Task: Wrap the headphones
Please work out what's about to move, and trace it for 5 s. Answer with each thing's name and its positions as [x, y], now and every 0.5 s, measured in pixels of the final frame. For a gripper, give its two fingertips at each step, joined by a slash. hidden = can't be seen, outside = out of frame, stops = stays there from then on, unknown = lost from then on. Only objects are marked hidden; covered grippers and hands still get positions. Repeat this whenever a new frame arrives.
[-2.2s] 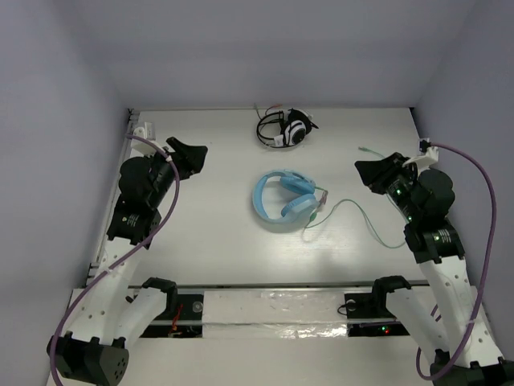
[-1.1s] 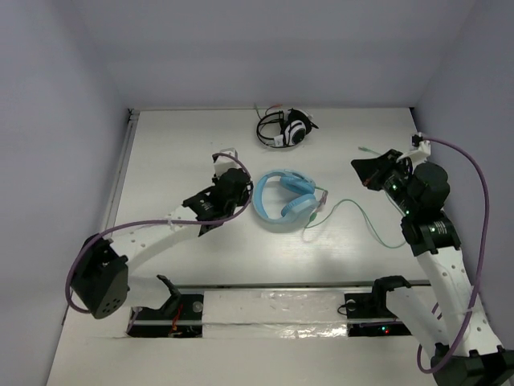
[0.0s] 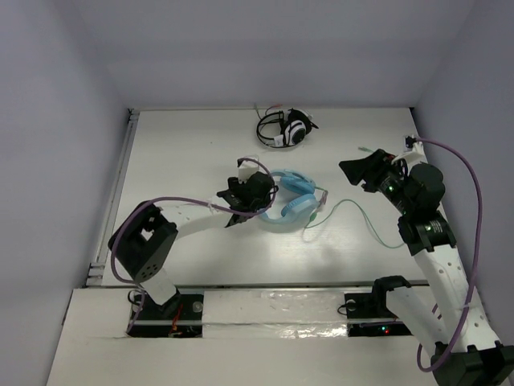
light blue headphones with green cable: [288, 199] [288, 199] [287, 196] [283, 180] [265, 119] [264, 102] [265, 95] [261, 85] [254, 71] stops
robot's left gripper: [243, 198]/[263, 197] [246, 201]/[264, 201] [253, 197]/[256, 197] [247, 167]/[251, 168] [219, 105]/[225, 106] [223, 84]/[228, 84] [222, 83]/[227, 83] [220, 78]/[225, 78] [206, 59]/[211, 59] stops
robot's right gripper: [341, 162]/[353, 165] [338, 164]/[350, 166] [338, 164]/[348, 166] [333, 167]/[333, 167] [317, 162]/[329, 159] [306, 174]/[316, 169] [303, 185]/[310, 180] [311, 179]/[324, 177] [313, 186]/[326, 188] [309, 193]/[322, 195] [301, 203]/[311, 205]

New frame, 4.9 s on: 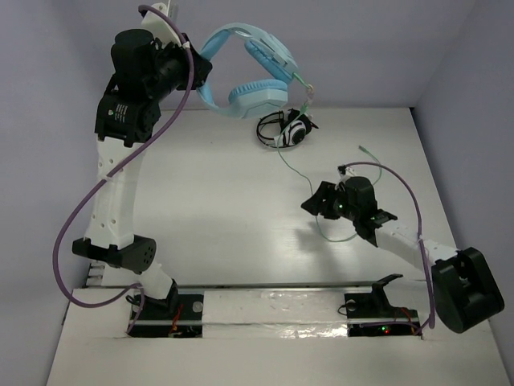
light blue headphones with green cable: [251, 72] [251, 78] [257, 121] [277, 156] [283, 187] [285, 204] [289, 200] [287, 182] [285, 166] [274, 145] [260, 134]
robot's left gripper: [206, 64]/[211, 63] [206, 64]/[211, 63] [212, 128]/[216, 126] [243, 157]/[247, 157] [255, 173]/[259, 174] [259, 183]/[262, 185] [269, 179]/[273, 181] [262, 152]/[265, 153] [269, 145]/[271, 146] [267, 126]/[269, 127] [258, 119]/[259, 119]
robot's right gripper: [301, 205]/[312, 207] [306, 201]/[306, 201] [290, 199]/[290, 199] [281, 189]/[281, 189] [310, 174]/[310, 174] [324, 159]/[324, 159] [325, 170]/[325, 170] [318, 175]/[318, 175] [303, 173]/[311, 172] [291, 185]/[305, 183] [286, 185]/[299, 183]

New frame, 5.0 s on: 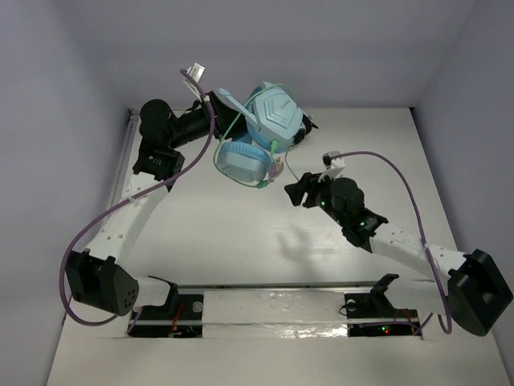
light blue headphones with green cable: [260, 134] [257, 130] [258, 127] [258, 126] [258, 128] [257, 128] [255, 120] [251, 98] [235, 116] [247, 130] [264, 179]
robot's left gripper: [258, 119]/[259, 119] [254, 119]/[255, 119] [252, 119]/[253, 119] [251, 117]/[252, 116] [250, 118]/[252, 118] [250, 117]/[252, 116] [248, 113]/[250, 113] [220, 104]/[223, 102] [199, 131]/[203, 129] [207, 139]/[211, 136] [225, 175]/[229, 175]
robot's right gripper: [286, 185]/[299, 183] [284, 184]/[299, 181] [279, 182]/[294, 178] [280, 175]/[296, 172] [289, 181]/[302, 180] [287, 180]/[304, 179] [288, 176]/[288, 176] [264, 208]/[264, 208] [272, 234]/[272, 234] [261, 241]/[261, 241] [290, 210]/[290, 210]

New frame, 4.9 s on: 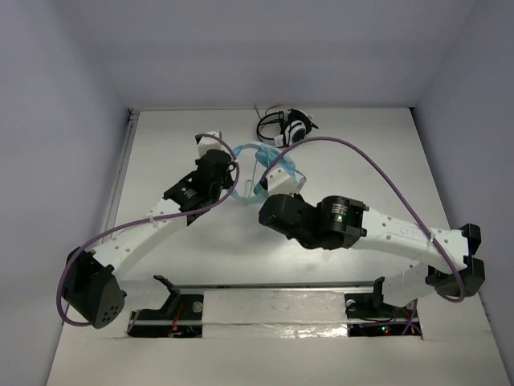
light blue headphones with green cable: [265, 174] [260, 206] [263, 221] [270, 211] [271, 187] [271, 169] [272, 163] stops
robot's left gripper: [223, 171]/[227, 170] [218, 189]/[223, 190] [231, 198]/[235, 200] [238, 191]/[242, 193] [238, 162]/[241, 163] [242, 153]/[245, 154] [242, 148]/[245, 149] [240, 145]/[244, 146] [238, 148]/[242, 148] stops
robot's right gripper: [288, 214]/[288, 214] [308, 187]/[308, 187] [310, 158]/[310, 158] [305, 170]/[305, 170] [291, 180]/[291, 180] [283, 178]/[286, 177] [282, 182]/[285, 181] [289, 180]/[300, 178] [285, 167]/[297, 164] [277, 167]/[287, 163] [287, 164]/[298, 161]

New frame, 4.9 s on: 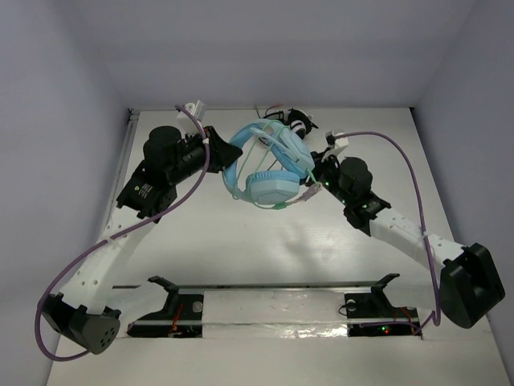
light blue headphones with green cable: [270, 163] [270, 164] [270, 164] [270, 163] [266, 150] [263, 147] [260, 169] [264, 177] [271, 192] [275, 198] [276, 198]
robot's left gripper: [238, 150]/[242, 150] [239, 150]/[243, 150] [239, 150]/[243, 151] [238, 149]/[242, 150] [233, 144]/[237, 143] [227, 151]/[231, 149] [222, 173]/[225, 171] [228, 181]/[232, 180] [235, 194]/[239, 193] [243, 201]/[247, 200] [237, 196]/[259, 191]
robot's right gripper: [287, 164]/[296, 161] [279, 167]/[289, 163] [278, 168]/[287, 164] [276, 167]/[276, 167] [271, 184]/[271, 184] [259, 195]/[259, 195] [250, 215]/[250, 215] [258, 214]/[258, 215] [266, 214]/[268, 219] [279, 200]/[279, 200] [327, 174]/[342, 178]

